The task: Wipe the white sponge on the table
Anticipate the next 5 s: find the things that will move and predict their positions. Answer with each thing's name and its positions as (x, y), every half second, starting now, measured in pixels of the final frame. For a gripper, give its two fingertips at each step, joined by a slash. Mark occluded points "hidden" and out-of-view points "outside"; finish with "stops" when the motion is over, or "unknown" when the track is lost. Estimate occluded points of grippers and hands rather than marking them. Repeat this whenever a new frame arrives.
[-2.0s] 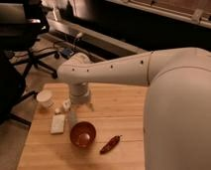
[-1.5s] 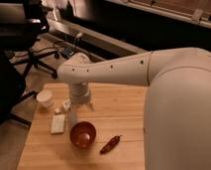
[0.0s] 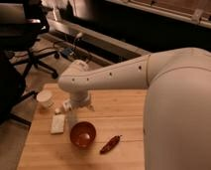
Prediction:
white sponge: (58, 124) (58, 124) (58, 124) (58, 124) (58, 124) (58, 124) (58, 124) (58, 124) (58, 124) (58, 125) (50, 129)
robot's right gripper: (74, 113)/(94, 109) (64, 118)/(83, 110) (55, 122)/(72, 111) (51, 126)/(67, 114) (50, 126)/(66, 114) (50, 128)/(64, 116) (51, 128)/(65, 116) (54, 127)/(61, 120) (55, 127)/(61, 122) (53, 129)/(59, 124) (45, 132)/(51, 127)

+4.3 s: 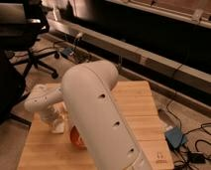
white sponge: (58, 124) (54, 127) (47, 133) (46, 140) (44, 146) (49, 148) (62, 143) (67, 128) (64, 119) (53, 121) (44, 134)
robot's right gripper: (54, 128)/(60, 123) (49, 131)/(54, 125) (40, 137)/(45, 131) (33, 151)/(38, 143) (34, 158)/(39, 150) (43, 156)/(48, 148) (61, 145)/(66, 139) (67, 126)/(73, 121) (59, 122)/(64, 117) (45, 128)/(51, 123) (36, 140)/(41, 134)

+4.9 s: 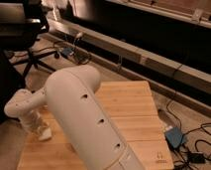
white sponge: (44, 132) (41, 143) (49, 143) (57, 143) (64, 141) (64, 131) (56, 128) (48, 130) (40, 136) (42, 145) (53, 148)
robot's right gripper: (37, 138)/(43, 132) (36, 147)/(41, 140) (41, 156)/(46, 148) (57, 149)/(62, 142) (69, 135)/(75, 130) (67, 127)/(72, 122) (61, 123)/(66, 118) (52, 124)/(57, 119) (43, 136)/(48, 130) (42, 148)/(47, 141) (57, 146)/(62, 140)

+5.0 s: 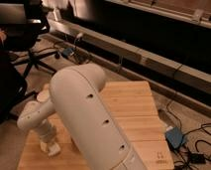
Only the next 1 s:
white sponge: (53, 148) (56, 140) (60, 132)
robot's right gripper: (57, 146)/(62, 140) (69, 137)/(74, 131) (69, 126)/(73, 121)

